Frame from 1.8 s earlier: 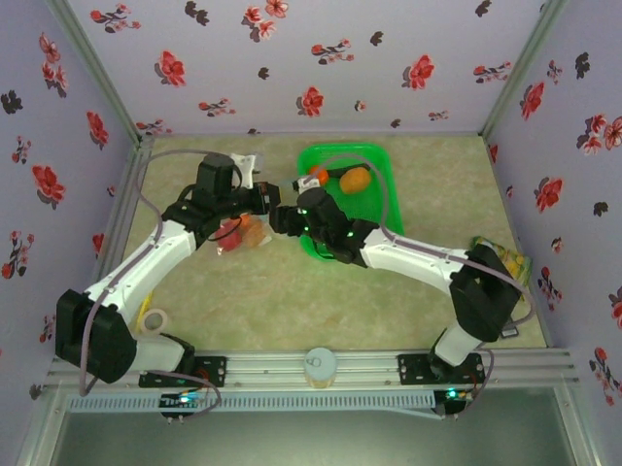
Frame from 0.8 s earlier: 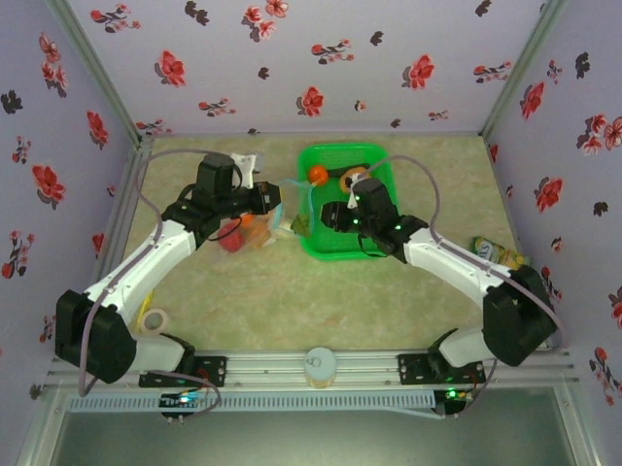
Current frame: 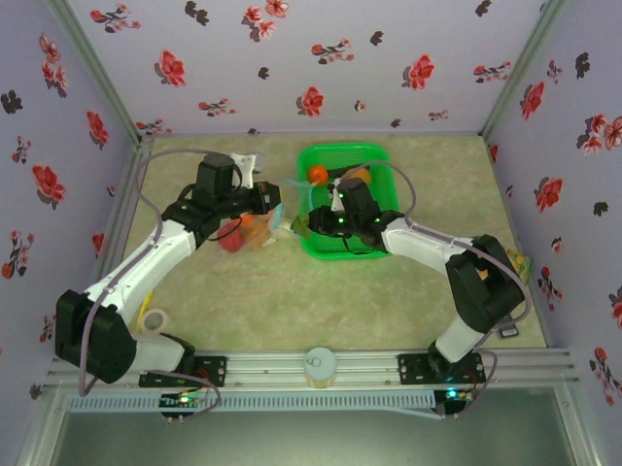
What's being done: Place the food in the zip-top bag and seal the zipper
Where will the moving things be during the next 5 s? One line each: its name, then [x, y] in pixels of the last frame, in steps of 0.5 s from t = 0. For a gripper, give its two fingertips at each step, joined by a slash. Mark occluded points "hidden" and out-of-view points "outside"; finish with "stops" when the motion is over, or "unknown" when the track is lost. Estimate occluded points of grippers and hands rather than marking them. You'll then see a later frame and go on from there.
clear zip-top bag with blue zipper: [264, 214] [268, 196] [258, 196] [252, 193] [267, 206] stops
white radish with green leaves: [288, 227] [270, 192] [259, 202] [258, 205] [284, 206] stops
red apple: [230, 238] [256, 235] [257, 246] [242, 239] stops
orange carrot: [244, 219] [259, 222] [253, 230] [241, 219] [236, 218] stops
tan potato: [258, 234] [270, 222] [264, 231] [259, 227] stops
robot's left gripper: [282, 193]/[283, 193] [261, 192]/[261, 192] [232, 182]/[232, 182] [232, 165]/[233, 165] [283, 196]/[283, 196] [291, 197]/[291, 197] [287, 196]/[287, 196] stops
robot's right gripper: [309, 221]/[313, 222] [287, 179]/[287, 179] [266, 165]/[267, 165] [260, 159]/[261, 159] [305, 195]/[309, 196] [322, 198]/[337, 199] [341, 172]/[368, 174] [345, 173]/[372, 176] [343, 174]/[372, 177] [344, 178]/[367, 180] [347, 192]/[370, 196]

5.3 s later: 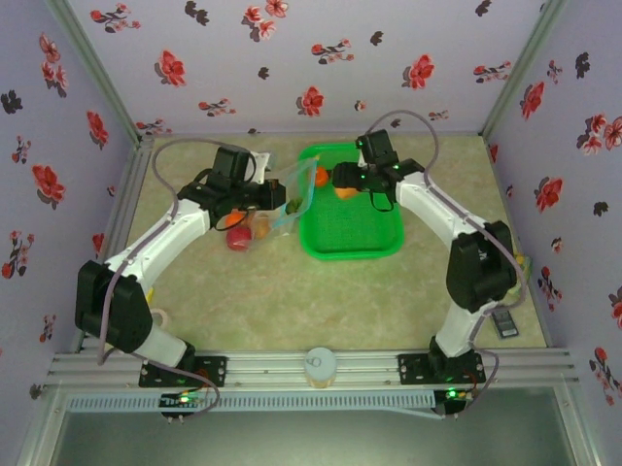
yellow-orange mango: [347, 187] [324, 192] [301, 196] [296, 196] [295, 194] [294, 193] [292, 198] stops
robot's left gripper: [286, 195]/[286, 195] [288, 189]/[288, 189] [281, 185]/[281, 185] [279, 184]/[279, 184] [278, 182]/[278, 182] [277, 182]/[277, 182] [274, 183]/[274, 183] stops
robot's right gripper: [339, 178]/[364, 180] [307, 172]/[332, 169] [290, 187]/[314, 183] [288, 193]/[312, 189] [288, 189]/[316, 185] [290, 178]/[316, 177] [279, 186]/[308, 185] [329, 157]/[356, 159] [327, 174]/[350, 175] [313, 173]/[337, 177] [309, 170]/[329, 175]

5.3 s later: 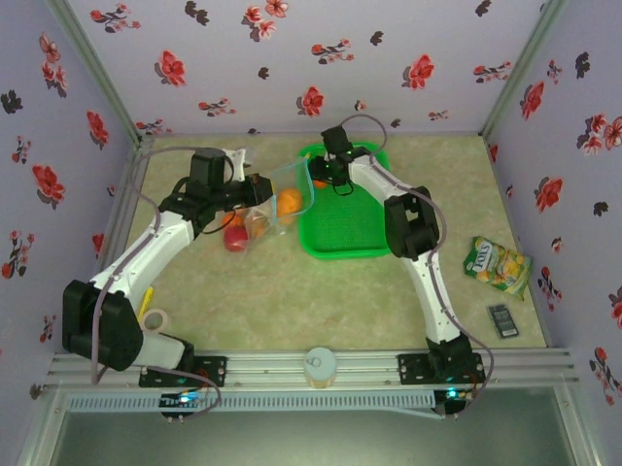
small round orange: [319, 178] [335, 183] [343, 175] [328, 174] [305, 181] [298, 191] [302, 198] [303, 195] [303, 194] [300, 195] [297, 196]
robot's right gripper: [312, 175]/[325, 178] [332, 187]/[345, 189] [337, 170]/[352, 170] [317, 167]/[332, 165] [297, 176]/[312, 173] [283, 184]/[300, 181] [281, 185]/[304, 181] [331, 163]/[346, 164] [319, 198]/[329, 202] [297, 207]/[309, 212] [295, 210]/[306, 214]

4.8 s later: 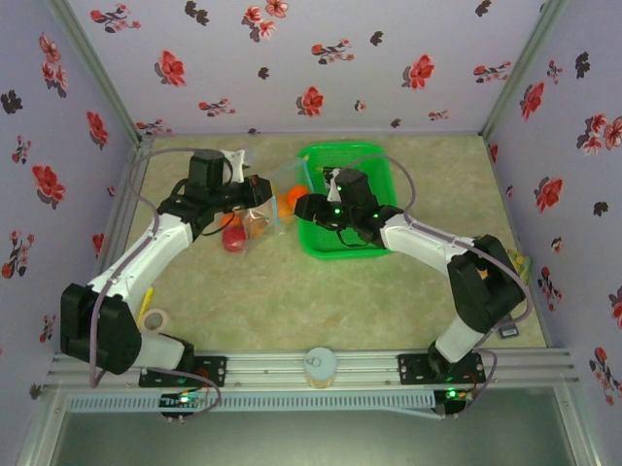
clear zip-top bag with blue zipper: [268, 203] [267, 202] [269, 195] [270, 188] [275, 194] stops
yellow-orange mango: [282, 205] [279, 206] [270, 210] [261, 214] [271, 222] [278, 230] stops
small round orange: [297, 197] [296, 195] [284, 188] [271, 182] [275, 190] [278, 197] stops
dark eggplant with green stem: [343, 173] [343, 173] hidden hidden hidden hidden hidden [343, 173] [343, 173] [335, 178] [325, 184]
red apple: [234, 239] [234, 239] [246, 236] [259, 233] [262, 239] [265, 244] stops
orange carrot: [231, 220] [231, 220] hidden hidden hidden [260, 225] stops
tan potato: [257, 226] [256, 226] [267, 226] [279, 225] [284, 232] [288, 237] stops
robot's left gripper: [274, 188]/[274, 188] [274, 188]/[274, 188] [273, 187]/[273, 187] [262, 150]/[262, 150] [262, 182]/[262, 182] [252, 176]/[252, 176] [253, 173]/[253, 173] [254, 176]/[254, 176] stops
robot's right gripper: [295, 209]/[308, 214] [296, 205]/[305, 208] [301, 202]/[302, 202] [266, 166]/[267, 166] [279, 190]/[280, 190] [303, 190]/[305, 190] [322, 173]/[342, 169] [340, 179]/[359, 172] [348, 179]/[369, 173] [343, 187]/[362, 181] [337, 198]/[350, 195]

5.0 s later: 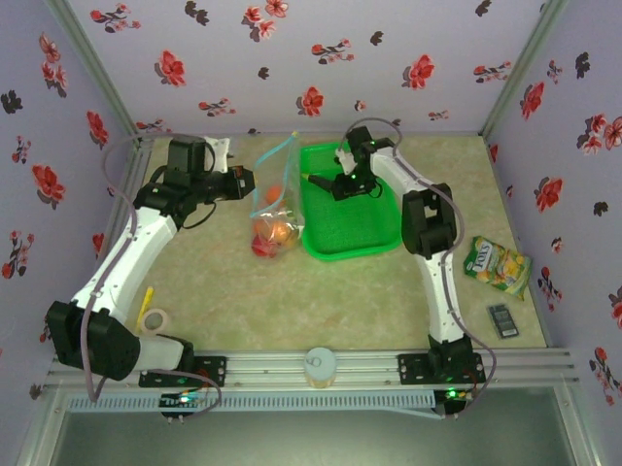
dark eggplant with green stem: [325, 184] [321, 197] [321, 197] [323, 192] [327, 172] [331, 152] [297, 160] [289, 165] [293, 176] [291, 193] [288, 208]
robot's left gripper: [255, 179]/[255, 179] [255, 179]/[255, 179] [254, 179]/[255, 179] [255, 179]/[255, 179] [255, 183]/[255, 183] [272, 181]/[272, 181] [279, 179]/[279, 179] [276, 177]/[276, 177] [273, 175]/[273, 175] [270, 176]/[271, 176] [269, 184]/[269, 184]
robot's right gripper: [337, 198]/[350, 195] [327, 206]/[343, 202] [317, 200]/[334, 196] [314, 206]/[326, 203] [329, 211]/[336, 210] [329, 163]/[338, 162] [287, 173]/[296, 172] [284, 179]/[293, 178] [279, 182]/[298, 179] [307, 157]/[322, 155] [312, 165]/[323, 166]

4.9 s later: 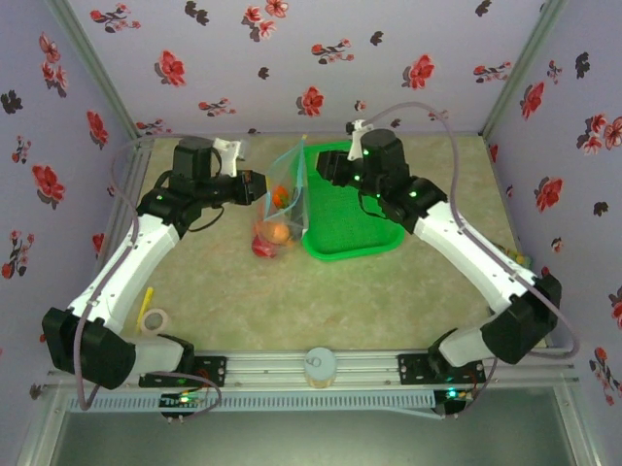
clear zip-top bag with blue zipper: [283, 201] [281, 201] [279, 202] [276, 202] [271, 203] [267, 204] [264, 204] [264, 204] [268, 205] [272, 207] [276, 209]
yellow-orange mango: [278, 232] [277, 232] [277, 231] [275, 231] [272, 230] [270, 229] [268, 229] [267, 229] [266, 233] [265, 237] [264, 241]
dark eggplant with green stem: [288, 208] [287, 208] [286, 208] [284, 210] [281, 211] [278, 212] [275, 213] [275, 213] [277, 216] [279, 219] [281, 222]
red apple: [264, 244] [264, 244] [264, 244] [264, 245] [263, 246] [262, 247] [261, 248] [261, 248] [264, 251] [266, 255] [268, 258]
orange carrot: [260, 225] [260, 226] [259, 227] [256, 229] [251, 232] [249, 234] [248, 234] [248, 235] hidden hidden hidden
robot's left gripper: [269, 182]/[269, 182] [270, 186]/[270, 186] [270, 189]/[272, 190] [276, 195]/[283, 196] [273, 204]/[280, 206] [270, 205]/[281, 209] [265, 208]/[277, 212] [262, 208]/[272, 211] [263, 208]/[263, 208] [254, 201]/[254, 201] [264, 200]/[264, 200]
robot's right gripper: [320, 158]/[331, 158] [298, 171]/[304, 171] [291, 169]/[292, 169] [280, 164]/[282, 164] [273, 164]/[274, 164] [263, 169]/[264, 169] [258, 171]/[259, 171] [255, 171]/[256, 171] [255, 170]/[258, 171] [269, 168]/[281, 168] [312, 160]/[326, 160]

